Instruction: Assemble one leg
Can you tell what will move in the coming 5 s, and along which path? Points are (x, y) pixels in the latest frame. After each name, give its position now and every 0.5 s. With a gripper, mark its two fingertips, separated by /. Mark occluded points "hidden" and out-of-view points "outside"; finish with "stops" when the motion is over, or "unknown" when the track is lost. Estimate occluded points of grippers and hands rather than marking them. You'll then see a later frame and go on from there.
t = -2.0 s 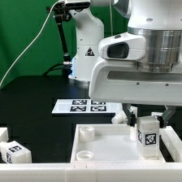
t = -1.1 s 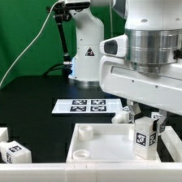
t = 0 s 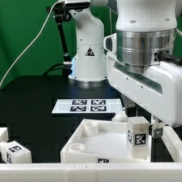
gripper: (133, 118)/(153, 133) (126, 120)/(157, 132) (122, 125)/(160, 130) (119, 128)/(157, 129) (126, 127)/(155, 128) (131, 128)/(148, 128) (129, 127)/(144, 131) (129, 126)/(137, 132) (130, 124)/(138, 134) (123, 122)/(147, 136) (121, 122)/(157, 131)

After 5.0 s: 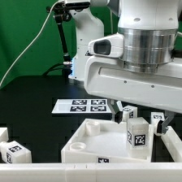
white square tabletop with corner sockets: (110, 142) (110, 142) (109, 142) (109, 142) (107, 143) stops
gripper: (121, 122)/(157, 131) (117, 126)/(155, 129) (127, 128)/(144, 128) (127, 127)/(144, 129) (126, 127)/(139, 132) (128, 126)/(136, 132) (123, 123)/(141, 136) (117, 124)/(149, 134) (117, 126)/(155, 130) (119, 130)/(157, 130) (126, 131)/(145, 130)

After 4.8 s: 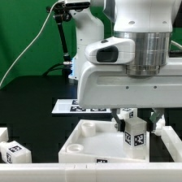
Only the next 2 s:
white square table leg with tags: (135, 138) (134, 139) (132, 139) (130, 138) (128, 138)
white square tabletop with corner sockets: (107, 143) (107, 142) (108, 141) (110, 140) (111, 140)
gripper: (122, 130)/(149, 130) (127, 130)/(143, 130) (124, 130)/(140, 132) (125, 128)/(138, 133) (118, 125)/(135, 134)

